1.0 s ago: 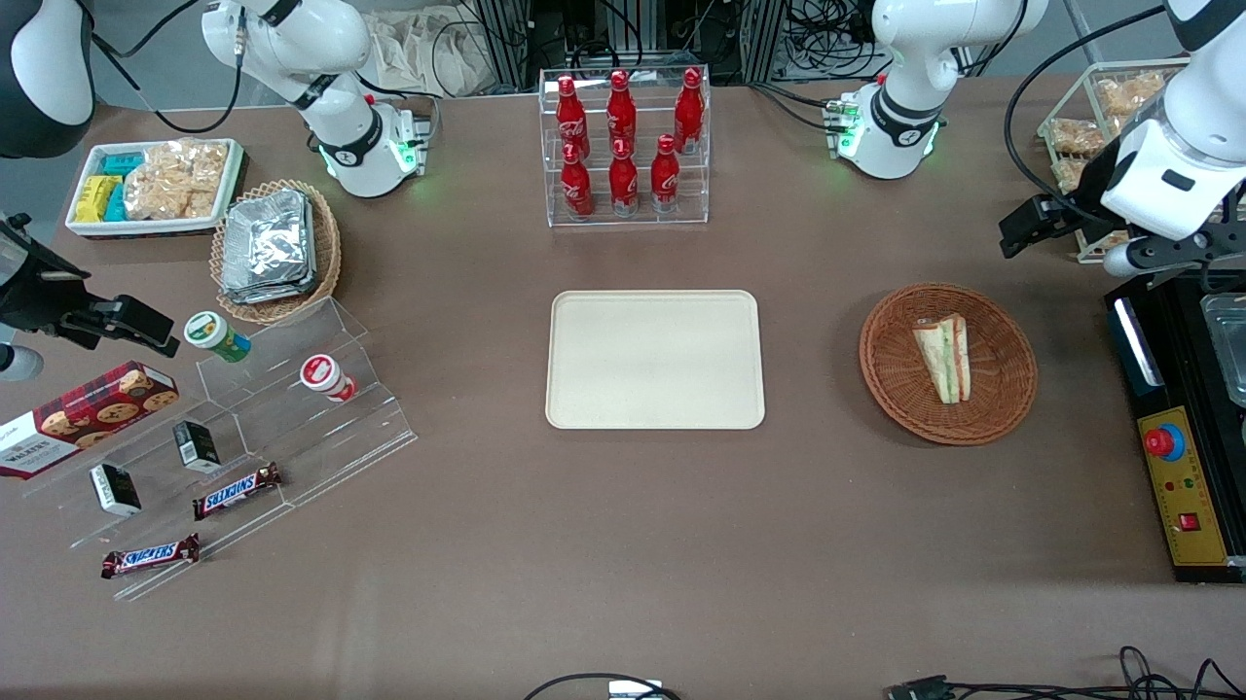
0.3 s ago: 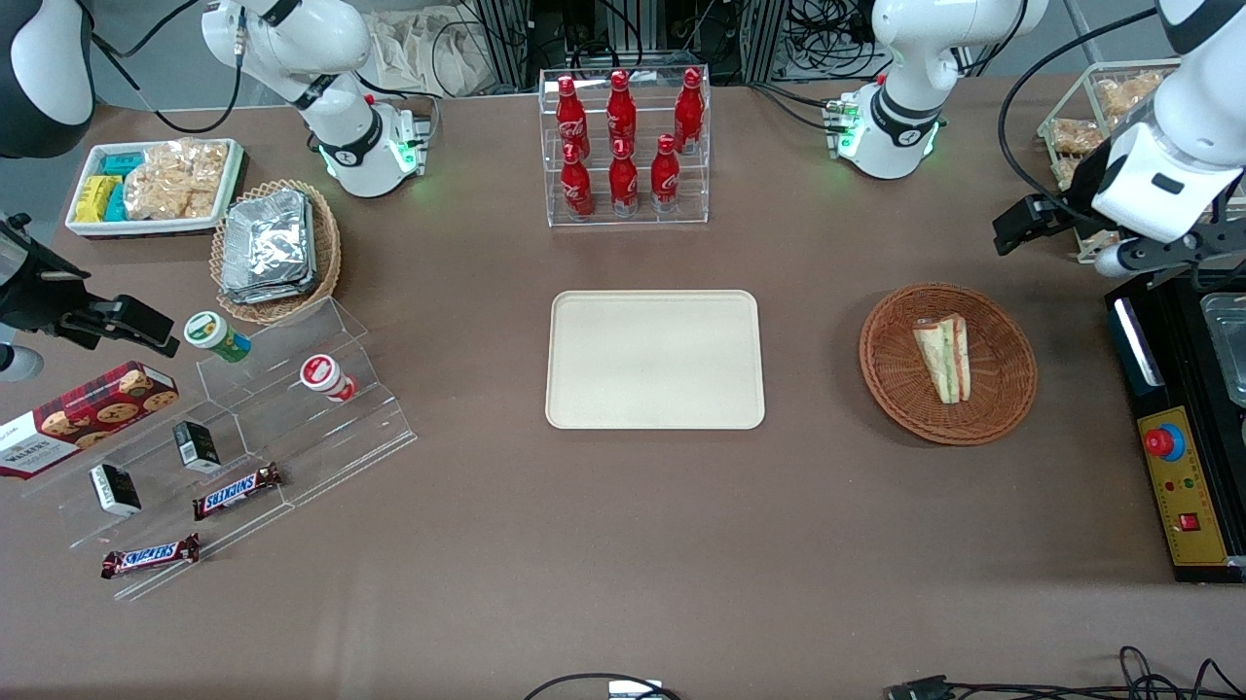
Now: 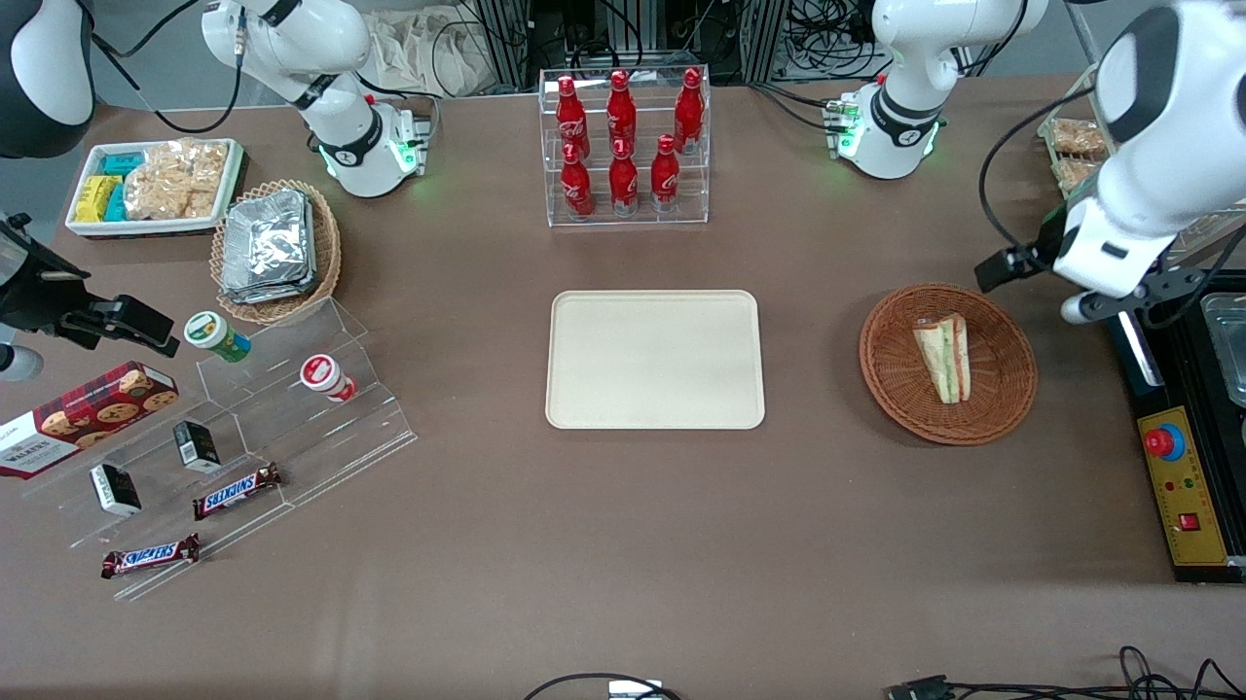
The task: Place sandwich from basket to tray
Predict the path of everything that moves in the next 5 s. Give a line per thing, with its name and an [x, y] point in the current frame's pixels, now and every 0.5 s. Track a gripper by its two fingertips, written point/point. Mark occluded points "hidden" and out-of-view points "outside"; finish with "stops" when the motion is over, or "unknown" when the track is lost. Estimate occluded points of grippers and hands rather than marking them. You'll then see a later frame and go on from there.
triangular sandwich: [944, 358] [944, 358] [944, 358] [944, 358] [977, 335] [1024, 303] [1071, 270] [921, 292] [777, 317] [708, 347] [708, 356]
gripper: [985, 284]/[1051, 265] [965, 314]/[1020, 295] [931, 345]/[979, 328] [927, 355]/[971, 338] [937, 353]/[956, 346] [964, 332]/[980, 326] [1064, 259]/[1086, 254] [917, 259]/[932, 257] [750, 287]/[761, 284] [699, 333]/[708, 332] [711, 353]/[719, 352]

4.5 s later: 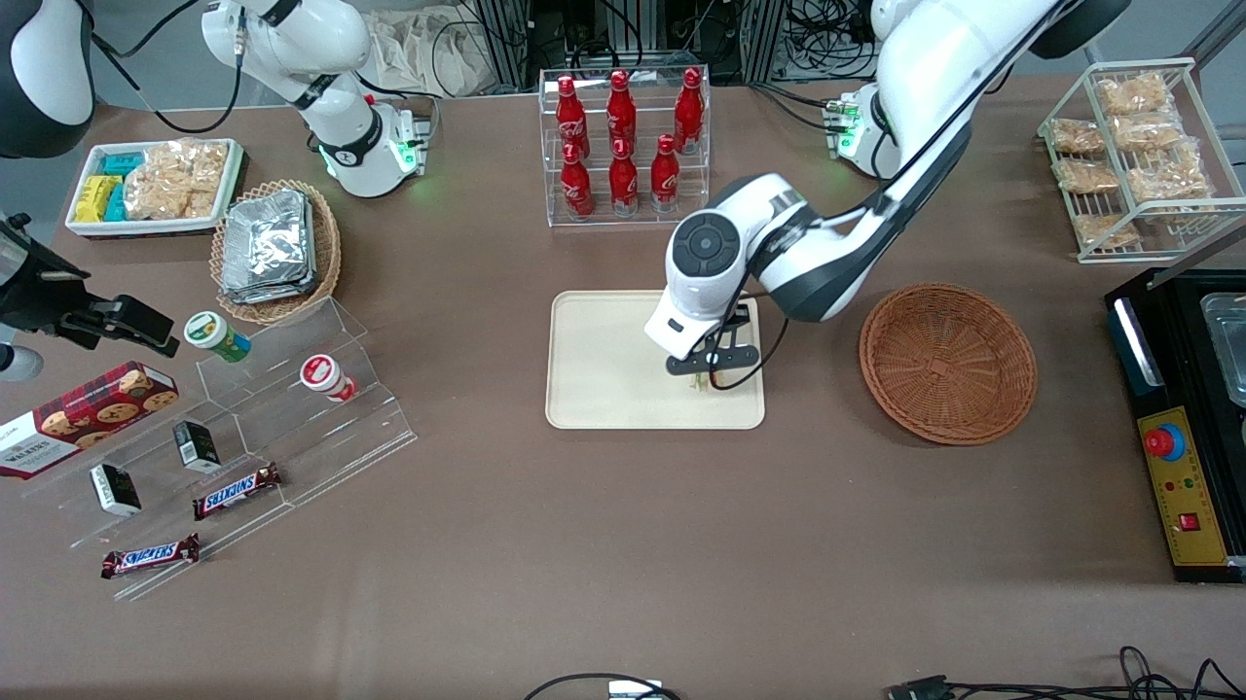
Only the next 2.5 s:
gripper: [699, 335]/[709, 334] [709, 353]/[718, 353] [709, 356]/[723, 354] [701, 357]/[748, 349] [780, 311]/[846, 298] [978, 287]/[1049, 268]

